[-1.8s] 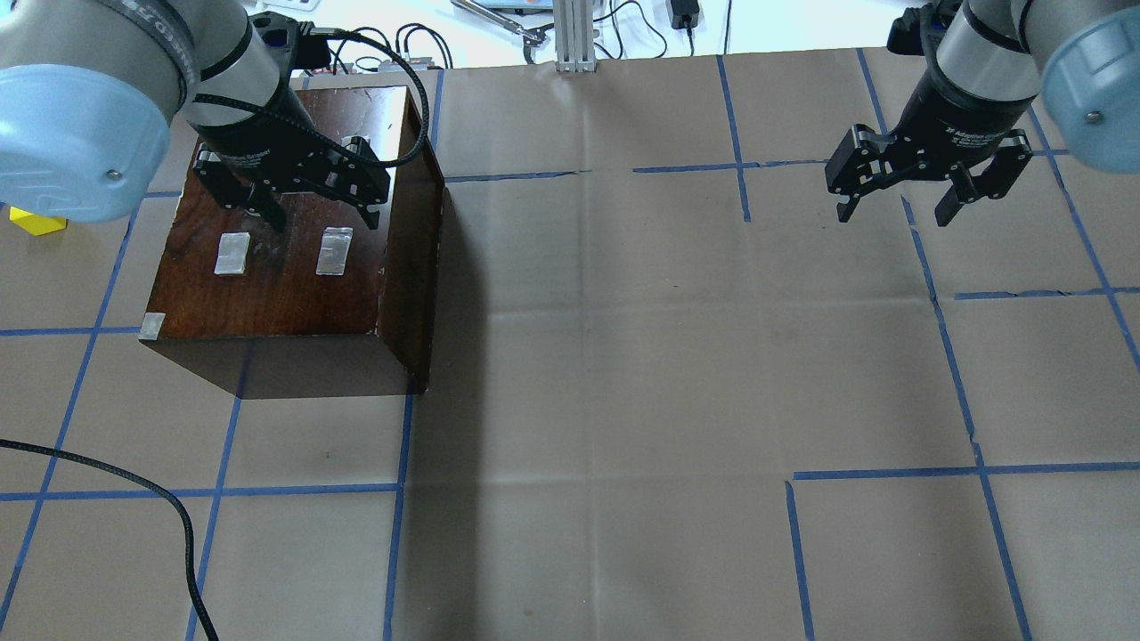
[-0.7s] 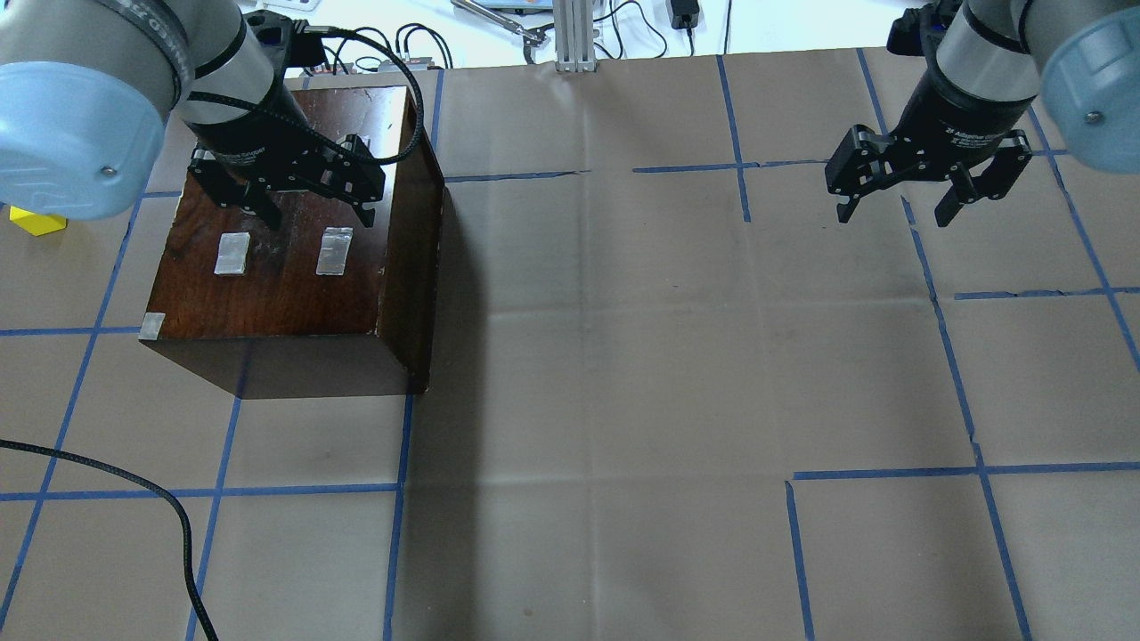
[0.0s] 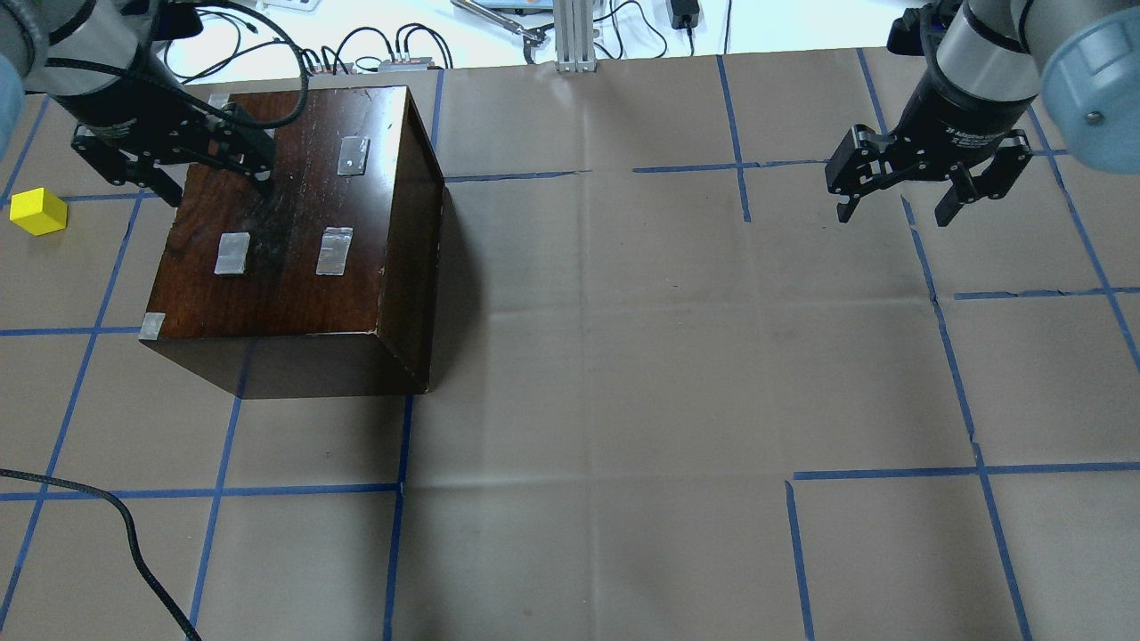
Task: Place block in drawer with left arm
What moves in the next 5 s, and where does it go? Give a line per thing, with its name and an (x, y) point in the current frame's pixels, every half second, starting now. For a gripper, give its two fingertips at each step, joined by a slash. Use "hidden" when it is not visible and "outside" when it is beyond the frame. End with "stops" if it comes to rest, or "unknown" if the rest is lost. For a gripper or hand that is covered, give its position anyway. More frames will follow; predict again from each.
robot's left gripper: (178, 199)/(263, 189) (76, 208)/(153, 198) (33, 202)/(94, 186) (38, 204)/(88, 183) (73, 211)/(116, 189) (111, 217)/(152, 197) (120, 222)/(162, 204) (126, 226)/(169, 210) (138, 232)/(180, 215) (152, 228)/(194, 213) (155, 228)/(197, 213)

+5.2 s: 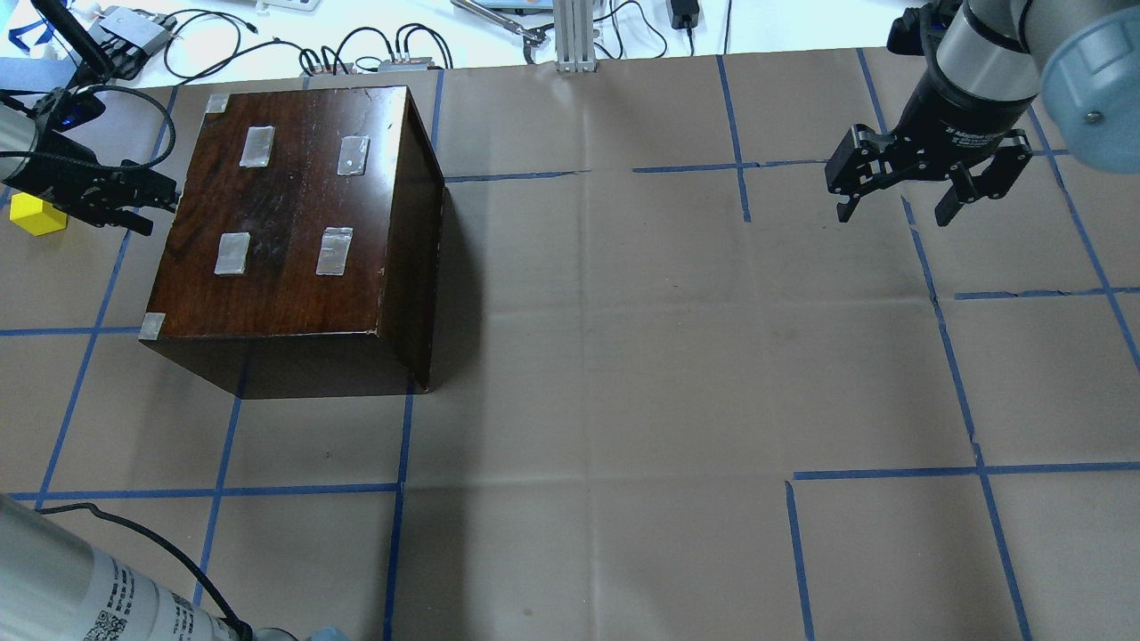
wooden drawer: hidden hidden hidden hidden (239, 237) (231, 238) (218, 239) (205, 240) (195, 240) (184, 242) (171, 244)
robot's left gripper: (156, 228)/(197, 213) (159, 231)/(200, 216) (158, 233)/(199, 218) (148, 233)/(189, 218) (130, 236)/(170, 222) (113, 242)/(156, 229) (98, 247)/(142, 234) (84, 248)/(129, 235) (72, 248)/(117, 234) (57, 250)/(105, 238) (39, 257)/(88, 246)

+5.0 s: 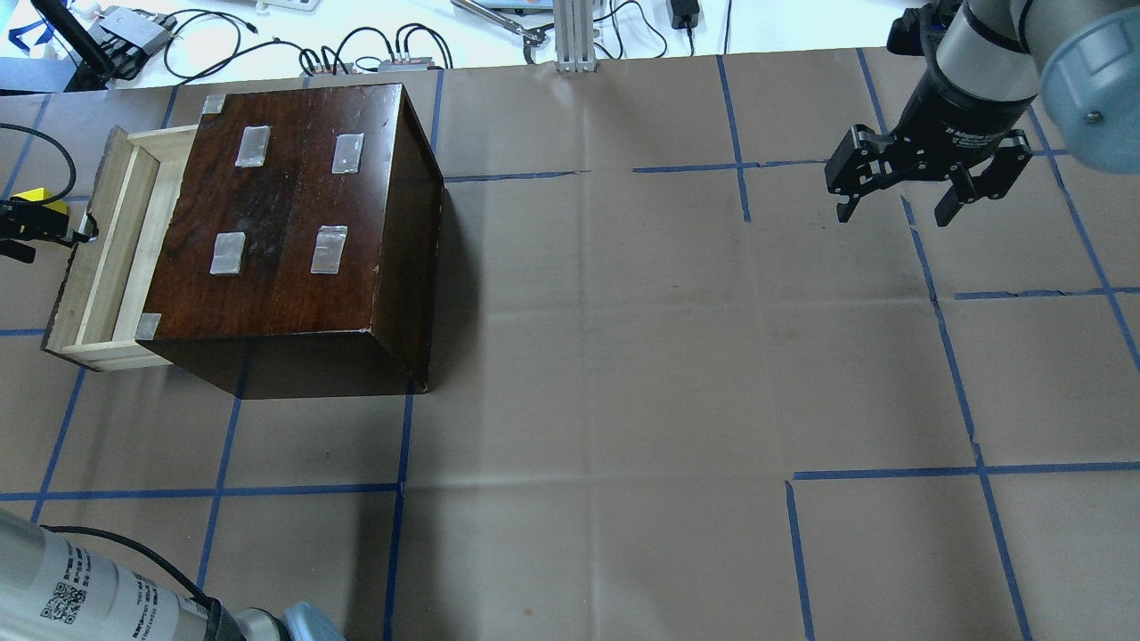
yellow block: (37, 212) (37, 212) (37, 212) (37, 212) (37, 212) (37, 212) (37, 212) (37, 212) (39, 212) (41, 212) (13, 193)
robot's left gripper: (38, 257)/(87, 246) (23, 259)/(73, 248) outside/(41, 227) outside/(13, 211) outside outside outside outside/(43, 179) (30, 209)/(74, 197) (32, 214)/(72, 203) (7, 196)/(35, 189)

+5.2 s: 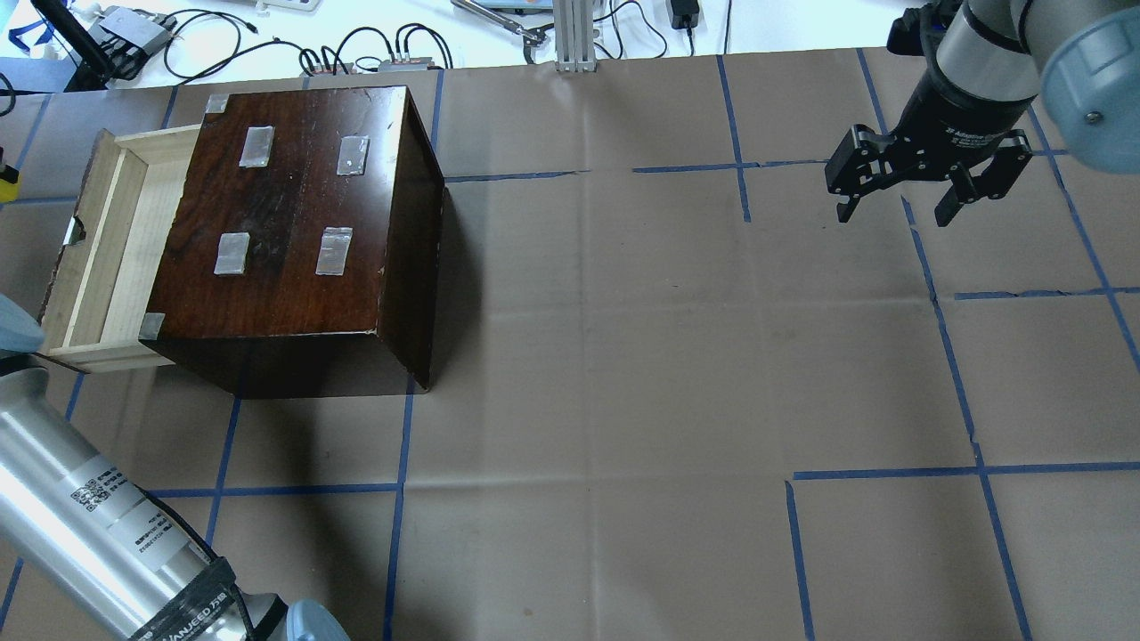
yellow block: (2, 185) hidden (2, 207) (48, 201) (105, 196) (135, 210) (151, 221) stops
robot's left gripper: outside/(12, 176) outside outside (52, 197)/(90, 189) (102, 196)/(139, 188) (131, 203)/(167, 195) (109, 193)/(169, 181) (76, 181)/(145, 165) (94, 178)/(170, 150) (187, 182)/(270, 151) (245, 222)/(333, 199)

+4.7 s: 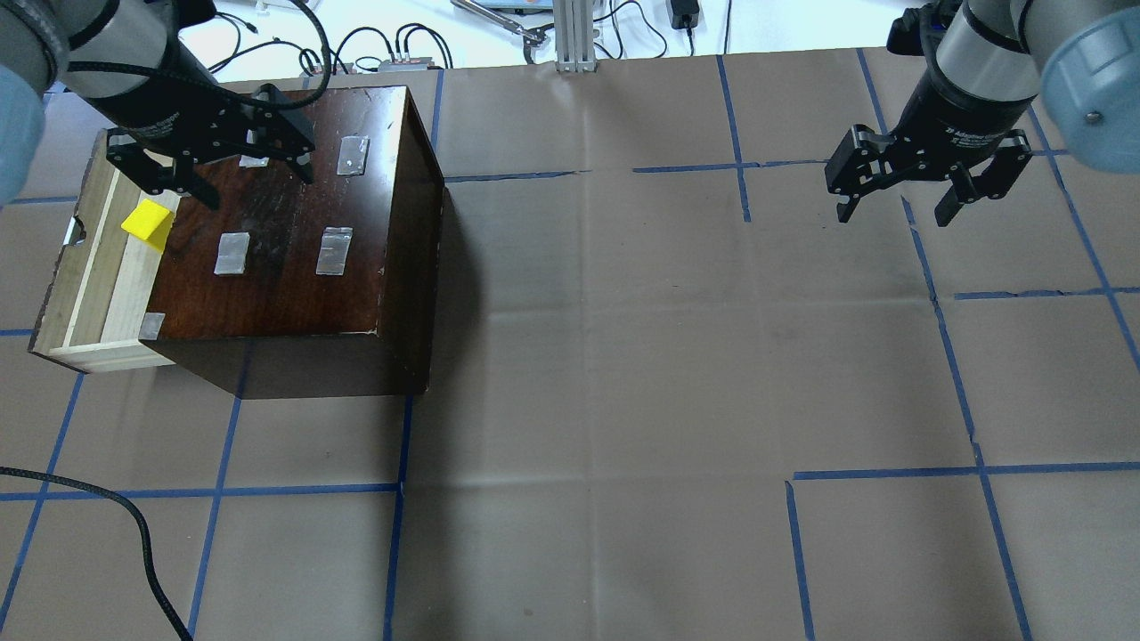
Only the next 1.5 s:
robot's left gripper: (220, 200)/(307, 174) (263, 234)/(352, 216) (272, 236)/(360, 235) (281, 234)/(367, 241)

